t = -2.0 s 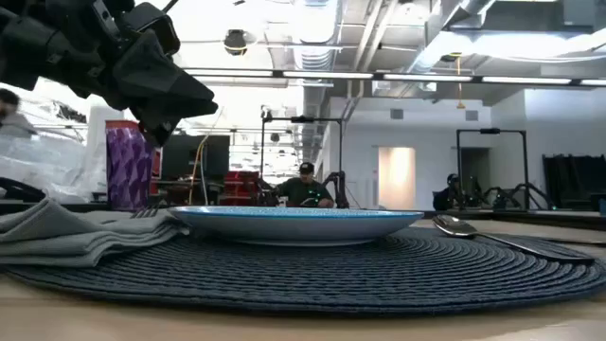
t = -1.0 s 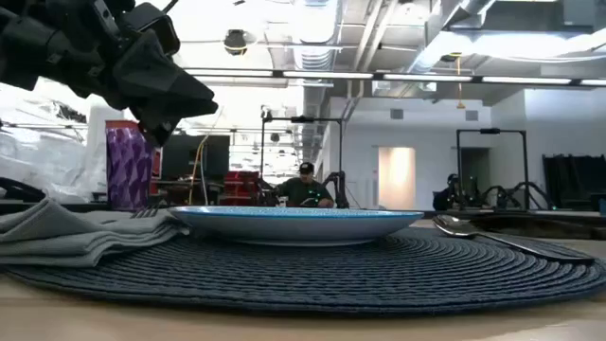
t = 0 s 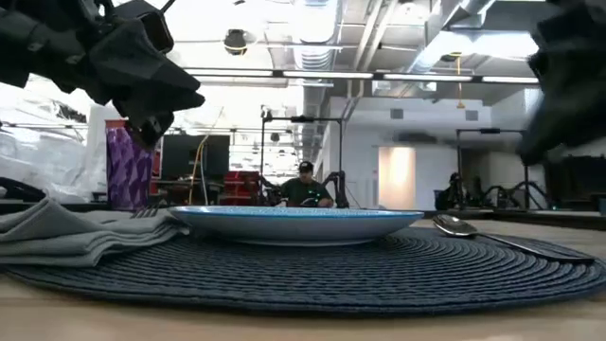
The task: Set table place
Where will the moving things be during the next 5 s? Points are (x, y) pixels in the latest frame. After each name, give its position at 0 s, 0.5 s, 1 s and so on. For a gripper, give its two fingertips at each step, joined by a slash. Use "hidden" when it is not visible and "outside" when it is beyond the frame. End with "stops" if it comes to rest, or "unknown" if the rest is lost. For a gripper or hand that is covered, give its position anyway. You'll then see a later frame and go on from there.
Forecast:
silver table knife: (478, 141) (456, 182) (469, 201) (474, 210) (479, 219) (485, 233) (493, 250) stops
left gripper: (204, 100)/(151, 146) (182, 87)/(134, 142) (179, 86)/(129, 143) (179, 86)/(129, 143) (178, 86)/(129, 143) (176, 84)/(128, 143) (176, 85)/(128, 143) (178, 85)/(131, 141) (191, 75)/(145, 130) (204, 67)/(156, 122) (213, 72)/(161, 124)
right gripper: (519, 150)/(526, 163) (478, 190)/(493, 208) (507, 208)/(522, 227) (503, 208)/(520, 229) (498, 210)/(521, 233) (497, 208)/(537, 238) (540, 185)/(568, 216) (571, 190)/(589, 208) (500, 200)/(512, 208) (439, 210)/(446, 210) (425, 218)/(431, 218)

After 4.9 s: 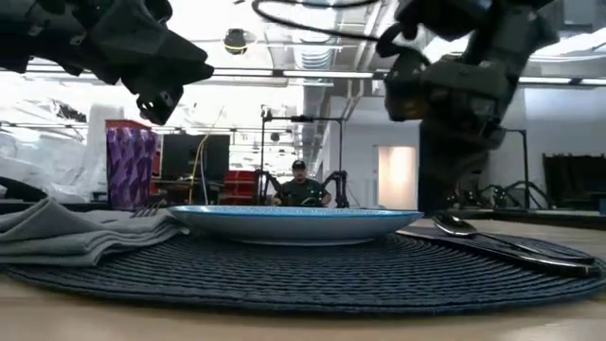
silver table knife: (494, 252) (492, 252) (464, 247) (455, 244) stops
silver spoon: (502, 240) (502, 240) (492, 239) (490, 239) (490, 239) (490, 239) (490, 239) (490, 239) (487, 238) (482, 237) (480, 237)
left gripper: (213, 71)/(161, 124) (212, 74)/(159, 126) (211, 77)/(158, 127) (210, 82)/(157, 129) (210, 83)/(157, 130) (210, 84)/(157, 131) (210, 84)/(157, 131) (210, 84)/(157, 131) (210, 85)/(157, 131) (209, 88)/(156, 132) (200, 94)/(160, 126)
right gripper: (422, 214)/(429, 214) (434, 234)/(441, 232) (424, 237)/(430, 235) (419, 236)/(426, 234) (421, 221)/(427, 220) (450, 198)/(457, 198) (454, 207)/(460, 207) (444, 209)/(450, 209) (438, 214)/(444, 214) (434, 211)/(439, 211) (404, 181)/(409, 181)

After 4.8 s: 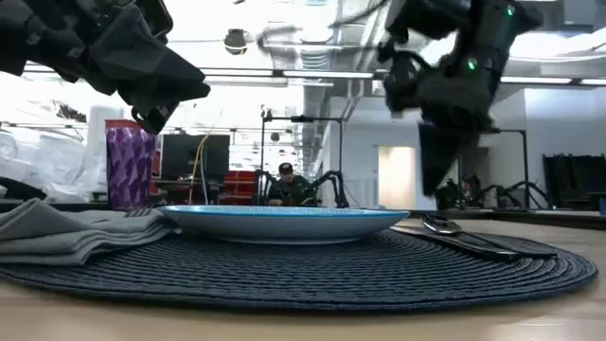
purple faceted cup: (131, 170) (131, 170) (131, 170) (131, 170) (131, 170) (131, 170) (131, 170) (129, 170) (135, 162) (189, 139) (282, 131)
left gripper: (209, 90)/(155, 134) (186, 101)/(166, 115) (159, 87)/(153, 89) (151, 67)/(147, 69) (144, 80)/(139, 82) (139, 102)/(134, 103) (141, 124)/(134, 124) (141, 141)/(136, 139) (144, 134)/(140, 132) (190, 110)/(187, 108) (274, 99)/(271, 97)
right gripper: (425, 194)/(431, 194) (371, 161)/(375, 162) (367, 168)/(371, 170) (400, 169)/(404, 171) (425, 145)/(428, 148) (433, 134)/(438, 138) (438, 133)/(442, 138) (440, 132)/(444, 137) (441, 134)/(445, 139) (477, 144)/(481, 148) (505, 164)/(510, 170)

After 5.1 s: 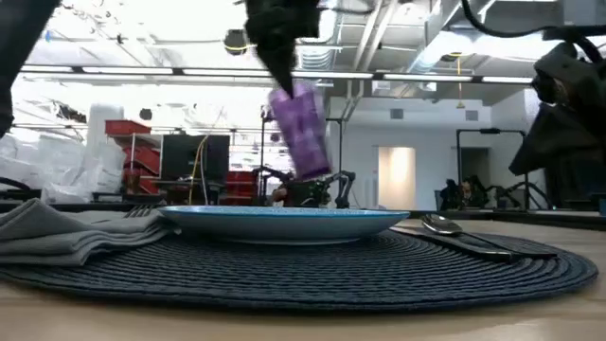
purple faceted cup: (302, 131) (327, 146) (353, 161) (354, 166) (349, 169) (349, 169) (349, 169) (349, 169) (351, 168) (359, 163) (378, 160)
left gripper: (293, 98)/(290, 96) (319, 112)/(318, 110) (345, 127)/(347, 124) (347, 124)/(348, 120) (343, 117)/(344, 112) (326, 56)/(312, 58) (281, 51)/(243, 71) (215, 91)/(170, 130) (209, 110)/(161, 143) (206, 117)/(159, 147) (204, 123)/(157, 149)
right gripper: (509, 169)/(515, 174) (510, 163)/(515, 168) (510, 157)/(515, 162) (510, 157)/(516, 163) (510, 160)/(516, 166) (509, 161)/(515, 167) (494, 149)/(515, 156) (424, 87)/(502, 96) (361, 81)/(409, 88) (363, 104)/(387, 105) (376, 124)/(379, 120)

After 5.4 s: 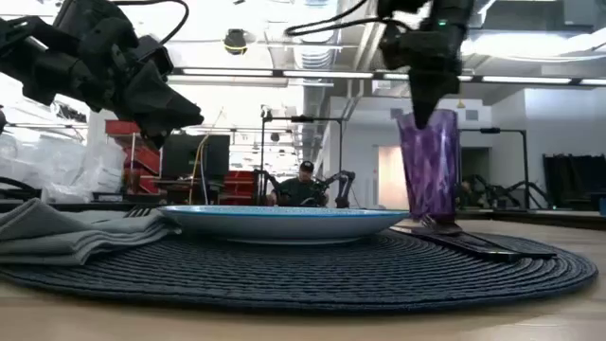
purple faceted cup: (430, 165) (464, 161) (458, 170) stops
left gripper: (202, 120)/(157, 149) (202, 126)/(153, 151) (201, 128)/(153, 152) (201, 128)/(153, 152) (202, 126)/(153, 151) (189, 61)/(152, 107) (155, 44)/(124, 90) (151, 42)/(120, 87) (155, 45)/(120, 88) (158, 46)/(121, 91) (160, 66)/(124, 109)
right gripper: (419, 129)/(423, 125) (456, 117)/(460, 114) (449, 129)/(453, 125) (445, 124)/(449, 120) (451, 81)/(455, 78) (489, 72)/(549, 70) (499, 96)/(559, 129) (479, 99)/(526, 144) (483, 91)/(518, 141) stops

